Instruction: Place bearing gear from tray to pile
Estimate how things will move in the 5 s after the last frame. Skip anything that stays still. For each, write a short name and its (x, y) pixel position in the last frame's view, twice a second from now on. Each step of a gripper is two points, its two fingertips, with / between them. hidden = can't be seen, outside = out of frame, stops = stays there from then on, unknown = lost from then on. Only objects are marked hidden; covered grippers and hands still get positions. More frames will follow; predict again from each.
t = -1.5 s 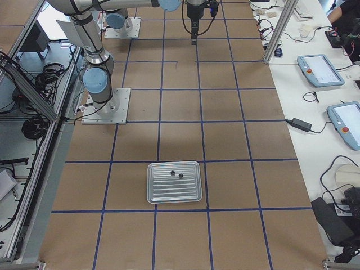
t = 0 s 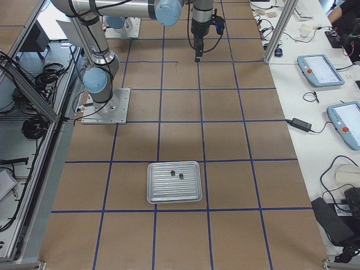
small dark bearing gear: (181, 176) (181, 176) (181, 176) (181, 176) (181, 176) hidden hidden (184, 177) (188, 153) (195, 106) (197, 76)
robot's right gripper: (196, 50)/(197, 62) (195, 87)/(199, 102) (194, 134)/(200, 152) (189, 161)/(196, 178) (184, 165)/(187, 182) (179, 168)/(182, 184) (180, 173)/(181, 181) (180, 175)/(181, 179) (184, 152)/(184, 156) (195, 103)/(195, 107) (197, 68)/(197, 71)

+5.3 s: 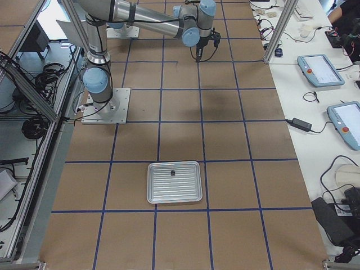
small dark bearing gear: (197, 61) (196, 60) (195, 59) hidden hidden hidden (194, 59) (194, 59) (194, 59) (194, 59) (195, 51)
robot's left gripper: outside outside outside outside (192, 13)/(194, 19) (191, 38)/(194, 46) (194, 47)/(197, 55) (194, 52)/(197, 61) (193, 53)/(196, 61) (193, 56)/(195, 61) (194, 57)/(195, 59)
robot's right gripper: (197, 59)/(197, 62) (195, 57)/(194, 59) (193, 56)/(193, 59) (199, 51)/(198, 60) (205, 64)/(205, 75) (199, 98)/(202, 112) (182, 138)/(186, 154) (174, 163)/(179, 179) (172, 167)/(176, 182) (172, 172)/(174, 178) (174, 172)/(175, 176)

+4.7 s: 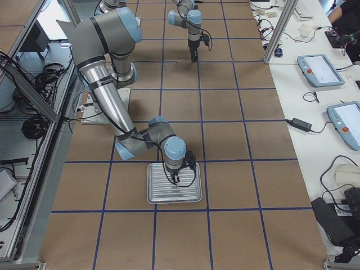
small dark bearing gear: (194, 59) (195, 45) (196, 32) hidden hidden hidden hidden hidden hidden hidden hidden
small dark bearing gear: hidden hidden (189, 114) (189, 87) (188, 66) (187, 64) stops
robot's left gripper: (193, 57)/(194, 60) (194, 54)/(195, 57) (195, 32)/(195, 35) (194, 7)/(194, 10) (189, 5)/(189, 7) (187, 8)/(186, 10) outside/(190, 3) outside/(198, 6) (197, 12)/(199, 19) (191, 36)/(192, 44) (185, 54)/(185, 62)
robot's right gripper: (172, 173)/(174, 177) (176, 165)/(177, 169) (186, 122)/(187, 126) (189, 78)/(189, 82) (187, 58)/(187, 61) (187, 56)/(186, 59) (186, 59)/(186, 61) (188, 55)/(187, 61) (199, 42)/(198, 51) (195, 36)/(195, 47) (192, 33)/(192, 45)

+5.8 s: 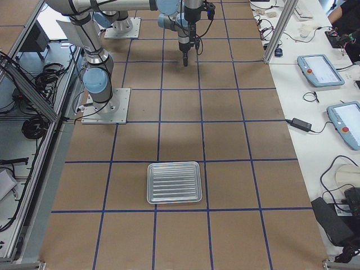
robot's left gripper: (186, 57)/(186, 65) (187, 58)/(187, 63) (187, 58)/(187, 61) (193, 39)/(193, 42) (194, 9)/(194, 12) (186, 2)/(187, 3) (185, 6)/(185, 7) (186, 8)/(186, 9) (188, 7)/(187, 10) (190, 0)/(190, 4) outside
robot's right gripper: (191, 35)/(191, 46) (192, 35)/(193, 46) (193, 36)/(193, 47) (194, 36)/(194, 47) (195, 36)/(195, 47) (197, 35)/(197, 46) stops

